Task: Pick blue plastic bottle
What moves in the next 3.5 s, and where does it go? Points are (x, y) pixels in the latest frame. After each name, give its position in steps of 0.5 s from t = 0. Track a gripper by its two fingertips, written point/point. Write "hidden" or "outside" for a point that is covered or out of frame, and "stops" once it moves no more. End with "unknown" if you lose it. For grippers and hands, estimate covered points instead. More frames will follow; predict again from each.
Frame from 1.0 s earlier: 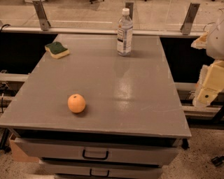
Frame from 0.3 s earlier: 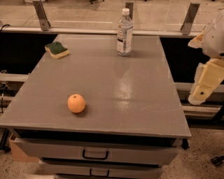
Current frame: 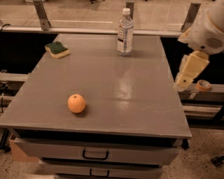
clear plastic bottle: (125, 34) (125, 34) (125, 34) (125, 34) (125, 34) (123, 34) (118, 33) (112, 32)
robot gripper: (178, 89)/(181, 68) (157, 69)/(162, 53) (140, 56)/(145, 42) (128, 47)/(134, 34) (121, 43)/(127, 31) (116, 41)/(121, 30) (111, 38)/(116, 28) (106, 35)/(111, 26)

